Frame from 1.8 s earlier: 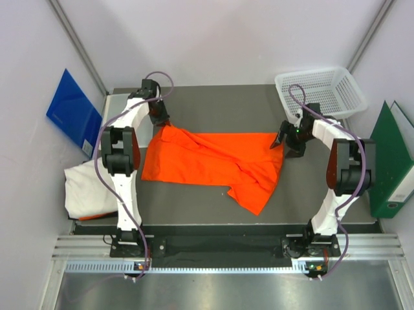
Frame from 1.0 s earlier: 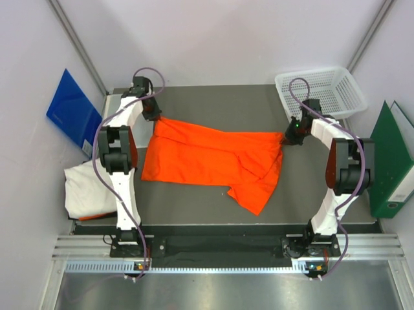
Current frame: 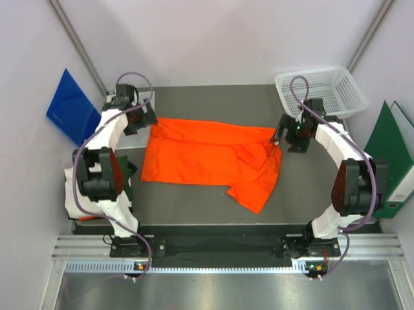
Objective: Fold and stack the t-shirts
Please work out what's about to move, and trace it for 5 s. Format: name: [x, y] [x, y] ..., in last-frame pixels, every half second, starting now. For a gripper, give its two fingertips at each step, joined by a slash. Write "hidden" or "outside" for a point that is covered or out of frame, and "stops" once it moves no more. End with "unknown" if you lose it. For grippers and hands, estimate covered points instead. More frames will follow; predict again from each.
orange t-shirt: [214, 158] [214, 158] [214, 158] [214, 156] [212, 154] [215, 147] [215, 144] stops
robot's left gripper: [138, 133]/[156, 125] [143, 178]/[160, 171] [141, 180]/[158, 173] [147, 177]/[150, 176] [146, 172]/[146, 172] [145, 155]/[145, 155] [150, 145]/[150, 145] [144, 146]/[161, 139] [139, 134]/[158, 126] [148, 127]/[165, 120] [160, 123]/[161, 123]
robot's right gripper: [271, 142]/[288, 151] [268, 192]/[284, 201] [253, 208]/[266, 213] [252, 210]/[252, 210] [255, 195]/[255, 195] [265, 163]/[265, 163] [267, 146]/[267, 146] [267, 133]/[267, 133] [270, 128]/[290, 135] [272, 166]/[290, 178] [270, 161]/[281, 171]

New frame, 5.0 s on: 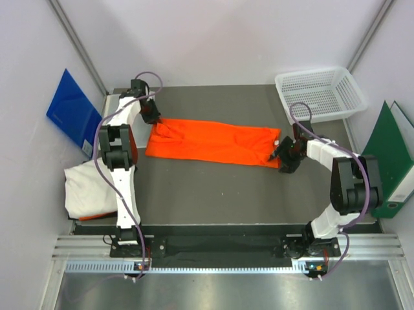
orange t-shirt: [215, 142] [212, 141] [211, 147] [212, 155] [217, 157] [217, 158] [217, 157] [220, 155] [208, 144] [199, 141] [199, 141]
robot's left gripper: [161, 123]/[161, 123] [160, 128]/[160, 128] [156, 149]/[156, 149] [163, 178]/[163, 178] [167, 183]/[188, 178] [188, 135]/[207, 133] [208, 125]/[223, 120] [231, 124]/[232, 123] [200, 113]/[200, 113] [176, 113]/[190, 104] [168, 160]/[182, 151]
robot's right gripper: [270, 161]/[279, 169] [277, 150]/[277, 150] [274, 125]/[274, 125] [265, 110]/[265, 110] [255, 114]/[271, 118] [262, 120]/[280, 126] [263, 130]/[281, 136] [265, 133]/[283, 139] [264, 140]/[282, 146] [251, 141]/[270, 146] [232, 163]/[247, 167]

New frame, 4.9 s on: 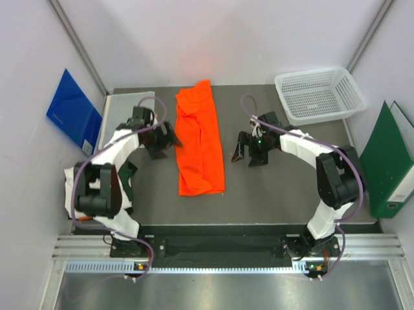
orange t-shirt: [199, 141] [199, 141] [199, 142] [199, 143] [198, 137] [200, 129] [200, 124] stops
robot's left gripper: [168, 156]/[183, 146] [176, 191]/[183, 186] [180, 194]/[182, 193] [178, 194]/[178, 194] [177, 184]/[177, 184] [186, 151]/[186, 151] [183, 128]/[183, 128] [169, 129]/[185, 117] [169, 161]/[185, 149] [179, 164]/[189, 155] [185, 156]/[185, 156]
robot's right gripper: [232, 161]/[248, 165] [225, 180]/[236, 184] [219, 187]/[222, 188] [224, 188]/[224, 188] [224, 183]/[224, 183] [221, 141]/[221, 141] [218, 126]/[218, 126] [213, 116]/[229, 117] [232, 133]/[247, 137] [226, 140]/[236, 144] [226, 151]/[226, 151]

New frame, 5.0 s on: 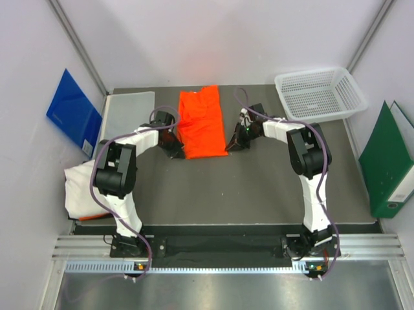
orange t-shirt: [202, 123] [210, 139] [210, 136] [211, 131] [210, 122] [210, 124] [210, 124] [210, 124] [211, 124] [208, 151] [206, 160]
robot's left gripper: [185, 156]/[185, 156] [186, 169]/[186, 169] [188, 152]/[188, 152] [190, 129]/[190, 129] [187, 111]/[187, 111] [183, 110]/[194, 98] [178, 133]/[191, 120] [189, 135]/[201, 124] [198, 131]/[198, 131] [194, 157]/[194, 157] [179, 153]/[197, 146]
robot's right gripper: [226, 151]/[226, 151] [233, 170]/[233, 170] [232, 152]/[232, 152] [233, 127]/[233, 127] [227, 106]/[228, 106] [228, 106]/[239, 114] [235, 113]/[247, 121] [239, 121]/[251, 129] [242, 123]/[254, 132] [242, 134]/[254, 142] [238, 138]/[252, 145]

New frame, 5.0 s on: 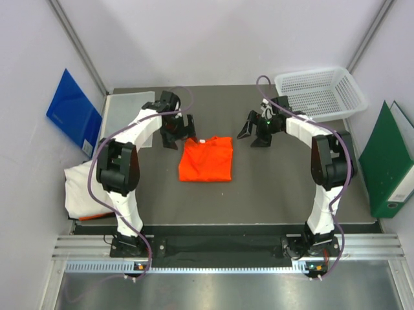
orange t-shirt: [206, 160] [206, 160] [206, 160] [206, 160] [207, 159] [207, 155] [208, 151] stops
robot's left gripper: [178, 149]/[197, 143] [181, 150]/[198, 144] [181, 149]/[199, 142] [188, 146]/[194, 143] [190, 143]/[190, 143] [186, 141]/[186, 141] [166, 131]/[185, 125] [130, 152]/[152, 148] [124, 166]/[144, 168] [125, 167]/[142, 173] [115, 178]/[124, 181]
robot's right gripper: [237, 138]/[250, 145] [226, 141]/[232, 145] [227, 151]/[232, 154] [228, 151]/[228, 151] [229, 140]/[229, 140] [230, 139]/[230, 139] [225, 130]/[239, 134] [230, 127]/[247, 131] [233, 146]/[249, 150] [235, 144]/[251, 148] [241, 139]/[256, 145]

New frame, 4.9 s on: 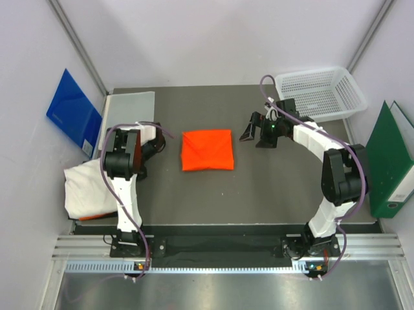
orange t-shirt: [208, 150] [208, 150] [208, 150] [208, 150] [208, 150] [208, 151] [214, 151] [219, 152] [221, 150] [213, 150] [185, 152]
stack of folded t-shirts with white top: [98, 187] [102, 186] [128, 176] [145, 170] stops
robot's left gripper: [111, 176]/[128, 183] [122, 178]/[124, 179] [156, 166]/[158, 166] [160, 154]/[180, 153] [159, 147]/[181, 145] [161, 148]/[183, 146] [182, 158]/[202, 154] [194, 160]/[212, 154] [207, 157]/[207, 157] [203, 140]/[203, 139] [175, 143]/[175, 143]
robot's right gripper: [241, 140]/[256, 146] [241, 141]/[256, 148] [242, 141]/[257, 148] [242, 141]/[258, 148] [235, 151]/[249, 156] [224, 157]/[224, 157] [237, 158]/[237, 158] [238, 158]/[238, 158] [230, 153]/[242, 157] [241, 149]/[258, 153] [243, 150]/[259, 155]

